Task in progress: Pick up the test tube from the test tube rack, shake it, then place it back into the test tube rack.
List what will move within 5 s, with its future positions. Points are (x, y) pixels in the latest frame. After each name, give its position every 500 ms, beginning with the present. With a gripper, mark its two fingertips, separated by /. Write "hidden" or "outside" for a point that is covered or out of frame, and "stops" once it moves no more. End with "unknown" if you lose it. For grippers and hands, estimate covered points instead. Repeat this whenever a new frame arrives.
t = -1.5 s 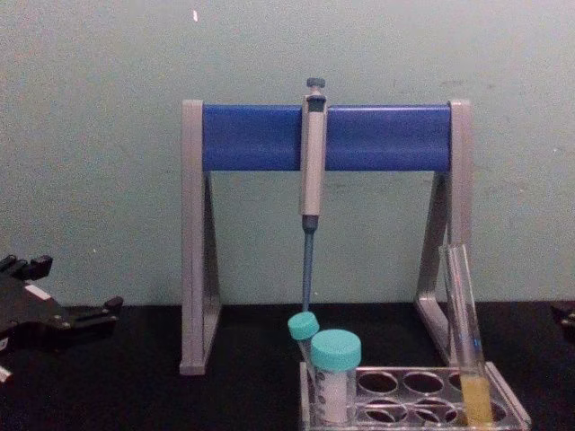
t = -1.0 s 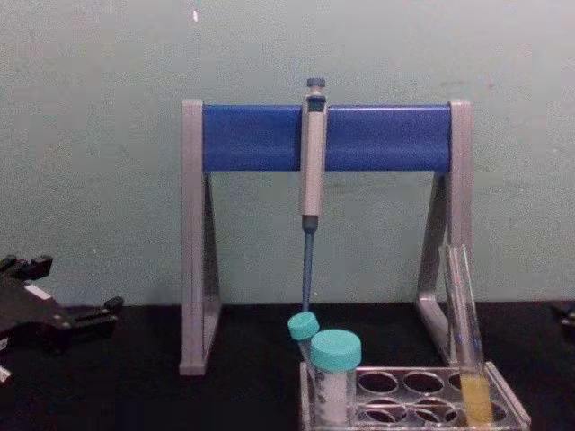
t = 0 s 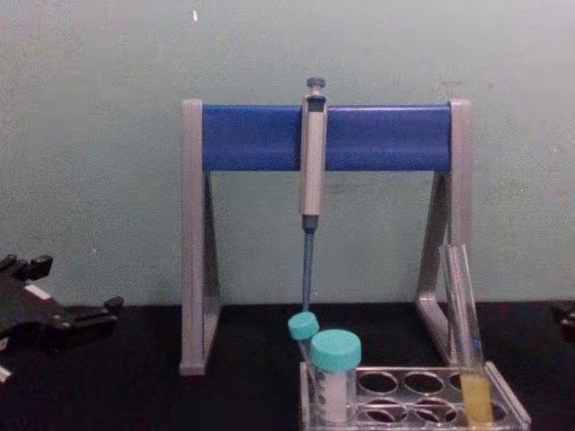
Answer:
robot's right gripper: (559, 309)/outside (569, 288)/outside (572, 263)/outside (528, 278)/outside (466, 303)/(518, 263) (448, 310)/(497, 276) (437, 320)/(484, 286) (431, 324)/(478, 289) (432, 323)/(479, 289) (436, 318)/(473, 291) (449, 310)/(464, 299)

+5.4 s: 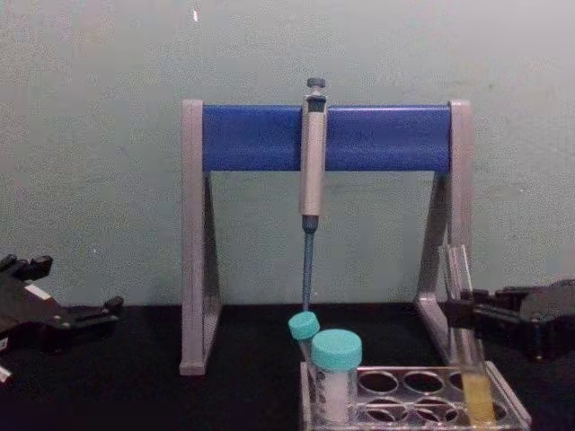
glass test tube with yellow liquid: (469, 345) (471, 331) (478, 291) (491, 218) (475, 177) (459, 180) (501, 218) (538, 197) (483, 167) (495, 171) (507, 175)
robot's right gripper: (452, 308)/(463, 300) (452, 308)/(463, 300) (464, 238)/(475, 231) (484, 149)/(497, 143) (475, 130)/(489, 124) (450, 116)/(462, 113) (496, 159)/(506, 154) (527, 148)/(541, 140) (490, 112)/(502, 110) (455, 148)/(462, 148) (503, 173)/(515, 165)

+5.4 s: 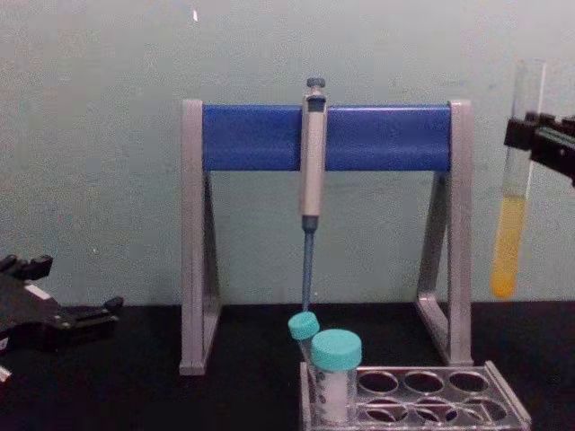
glass test tube with yellow liquid: (517, 179) (473, 168) (488, 168) (518, 169) (520, 170) (477, 170) (486, 203) (493, 245) (493, 280) (490, 299) (487, 314)
robot's right gripper: (512, 126)/(525, 120) (482, 106)/(493, 105) (459, 143)/(466, 140) (526, 146)/(535, 139) (524, 105)/(537, 101) (474, 108)/(485, 106) (482, 146)/(492, 141) (489, 185)/(498, 178) (485, 222)/(495, 215) (478, 247)/(488, 239) (475, 267)/(484, 259)

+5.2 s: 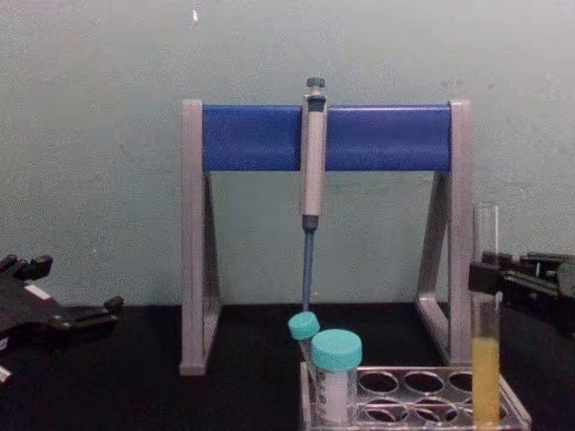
glass test tube with yellow liquid: (486, 321) (482, 330) (483, 338) (483, 343) (483, 345) (483, 346) (482, 345) (472, 345) (466, 346) stops
robot's right gripper: (474, 271)/(484, 262) (471, 285)/(480, 276) (472, 301)/(481, 292) (472, 309)/(481, 300) (471, 312)/(480, 303) (472, 313)/(481, 304) (472, 313)/(481, 304) (463, 321)/(483, 301) (456, 328)/(492, 292) (455, 326)/(493, 287) (537, 208)/outside

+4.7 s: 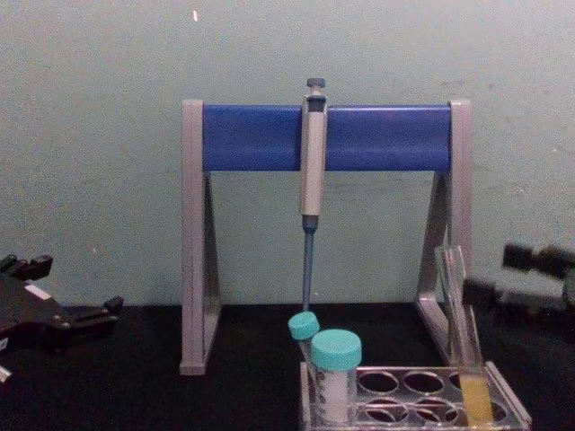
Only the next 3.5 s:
robot's right gripper: (465, 292)/(506, 254) (566, 242)/outside (566, 314)/outside stops

